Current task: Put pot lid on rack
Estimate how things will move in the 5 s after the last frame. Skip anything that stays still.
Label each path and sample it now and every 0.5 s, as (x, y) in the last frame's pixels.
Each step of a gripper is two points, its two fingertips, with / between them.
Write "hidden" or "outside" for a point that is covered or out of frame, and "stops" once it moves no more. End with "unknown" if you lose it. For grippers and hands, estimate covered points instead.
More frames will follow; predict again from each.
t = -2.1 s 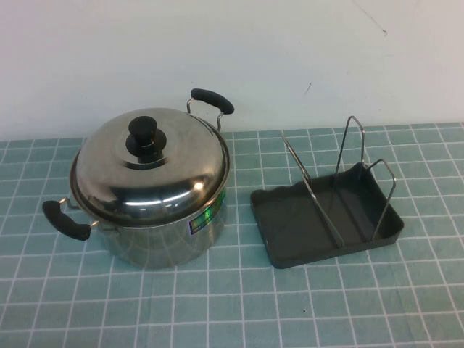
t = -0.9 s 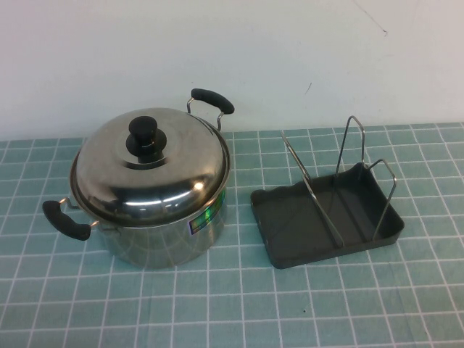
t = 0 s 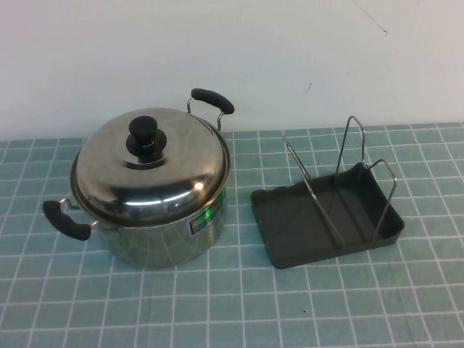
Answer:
steel pot lid with black knob: (150, 165) (150, 165) (150, 165) (150, 165) (151, 159) (156, 125) (161, 91) (251, 97) (362, 113) (420, 94) (445, 77)
robot's left gripper: outside outside outside (99, 86)/(111, 87) (137, 109)/(186, 125) (146, 125)/(169, 131) (124, 66)/(151, 70) outside outside (439, 9)/outside outside/(436, 27)

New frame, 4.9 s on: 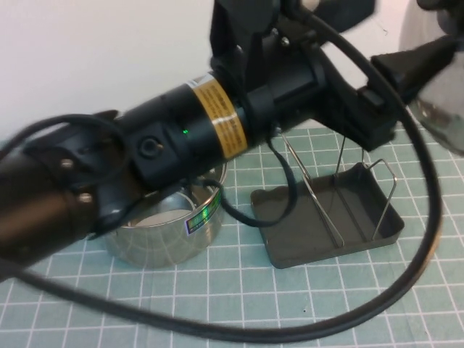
steel pot lid with black knob: (455, 72) (402, 96) (348, 120) (330, 142) (338, 156) stops
robot's left gripper: (394, 1)/outside (185, 9)/(191, 11) (159, 87)/(160, 87) (164, 82)/(164, 82) (162, 85)/(162, 85) (125, 105)/(125, 105) outside outside outside outside outside
robot's right gripper: outside (382, 111)/(386, 107) (335, 160)/(339, 155) (332, 185)/(335, 178) (329, 180)/(345, 153) (352, 114)/(376, 82) (398, 108)/(401, 99) outside outside outside outside

